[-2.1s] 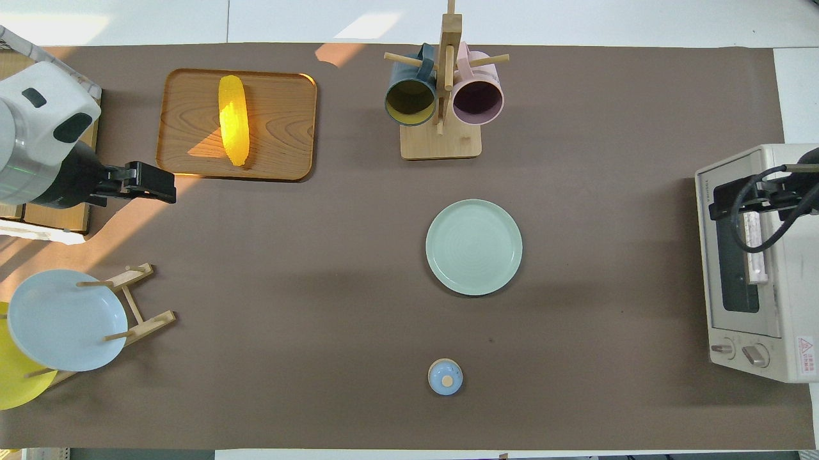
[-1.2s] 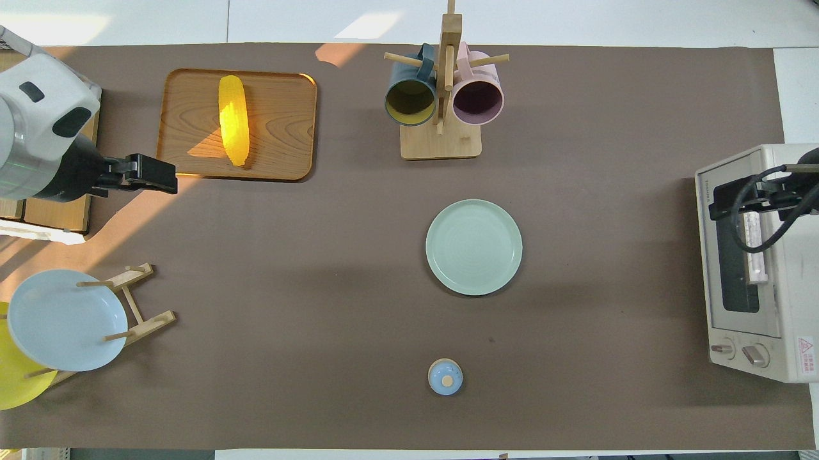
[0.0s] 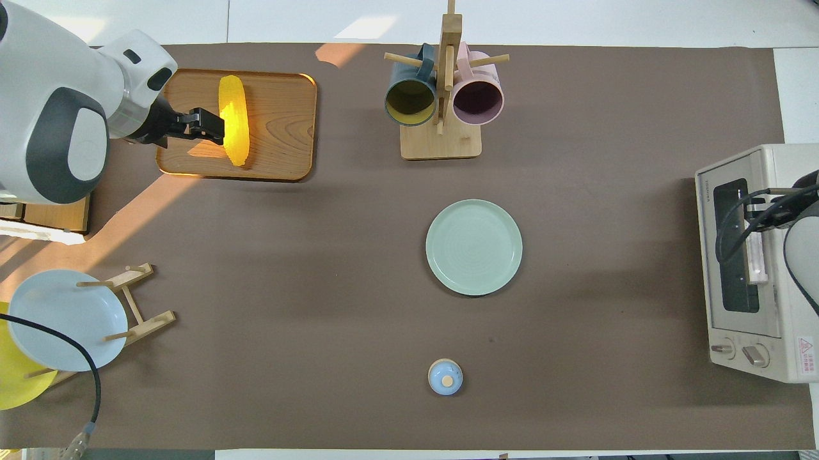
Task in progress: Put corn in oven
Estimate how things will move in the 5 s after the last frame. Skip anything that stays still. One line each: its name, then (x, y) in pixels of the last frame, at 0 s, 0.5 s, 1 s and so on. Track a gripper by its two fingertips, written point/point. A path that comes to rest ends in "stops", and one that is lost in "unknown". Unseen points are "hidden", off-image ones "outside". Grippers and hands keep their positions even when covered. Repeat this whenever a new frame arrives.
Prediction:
yellow corn cob: (234, 119) (234, 119) (234, 119) (234, 119) (231, 116) (243, 133) (305, 189) (404, 254) (466, 261) (472, 248) (470, 248)
oven door with glass window: (738, 244) (738, 244) (737, 244) (714, 245) (678, 248) (666, 250) stops
robot's left gripper: (216, 136)/(164, 139) (234, 107)/(189, 111) (253, 108)/(210, 108) (255, 116)/(215, 115) (244, 118)/(219, 118) (243, 118)/(215, 119) (317, 197)/(286, 199) (414, 244)/(385, 247) (477, 252)/(451, 256) (485, 238)/(459, 243) (483, 234)/(455, 239)
robot's right gripper: (756, 224)/(755, 224) (757, 236)/(756, 236) (759, 243)/(758, 243) (710, 243)/(710, 243) (633, 242)/(633, 242) (610, 243)/(610, 243) (595, 228)/(595, 228) (619, 220)/(607, 218) (634, 221)/(595, 212) stops

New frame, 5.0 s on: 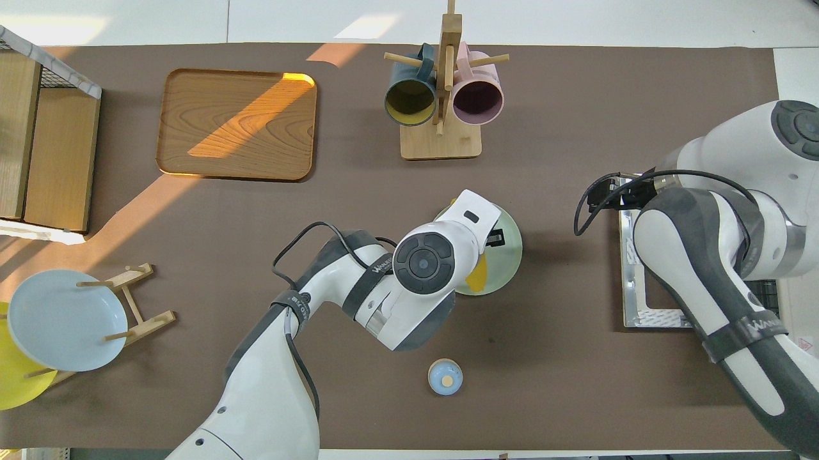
yellow corn cob: (470, 248) (470, 248) (470, 248) hidden hidden hidden (525, 222) hidden hidden hidden hidden
pale green plate: (473, 247) (473, 247) (473, 247) (473, 247) (474, 246) (491, 237) (511, 224) hidden hidden hidden hidden
robot's left gripper: (484, 234)/(455, 239) (452, 203)/(405, 214) (291, 153)/(239, 162) (178, 176)/(118, 179) (168, 200)/(107, 202) (166, 202)/(102, 198) (165, 204)/(101, 200) (163, 204)/(98, 200) (154, 202)/(89, 199) stops
robot's right gripper: (637, 217)/(591, 208) (635, 217)/(587, 207) (542, 220)/(492, 217) (439, 238)/(396, 236) (438, 243)/(417, 242) (440, 242)/(438, 242) (514, 207)/(512, 208) (661, 211)/(659, 211) (651, 224)/(649, 224) (664, 232)/(663, 232) (688, 244)/(686, 244)

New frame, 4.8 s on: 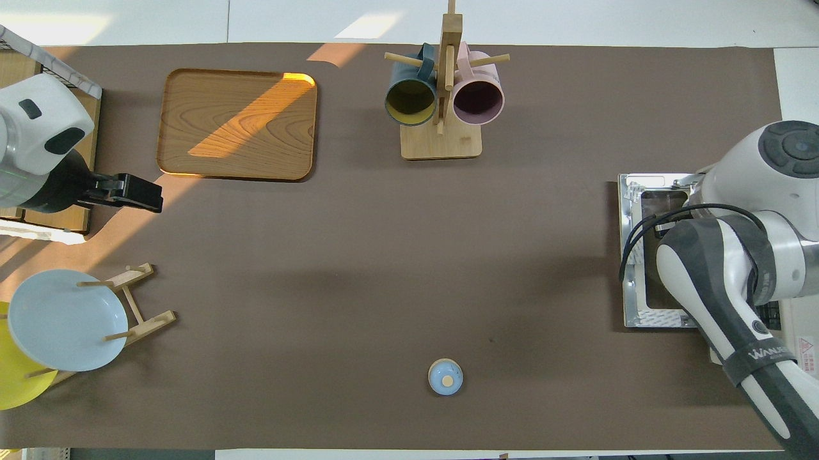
pale green plate: hidden (735, 245) hidden (741, 250) (741, 250) (742, 250) (758, 252) (768, 252) stops
oven door with glass window: (664, 250) (664, 250) (664, 250) (664, 250) (664, 250) (665, 250) (686, 248) (721, 245) (738, 244) stops
robot's right gripper: (678, 238)/(677, 239) (692, 248)/(685, 249) (665, 239)/(647, 241) (602, 238)/(602, 238) (607, 241)/(607, 241) (613, 245)/(612, 245) (655, 235)/(654, 235) (751, 231)/(750, 231) (769, 223)/(760, 225) (778, 216)/(721, 223) (791, 201)/(725, 205)

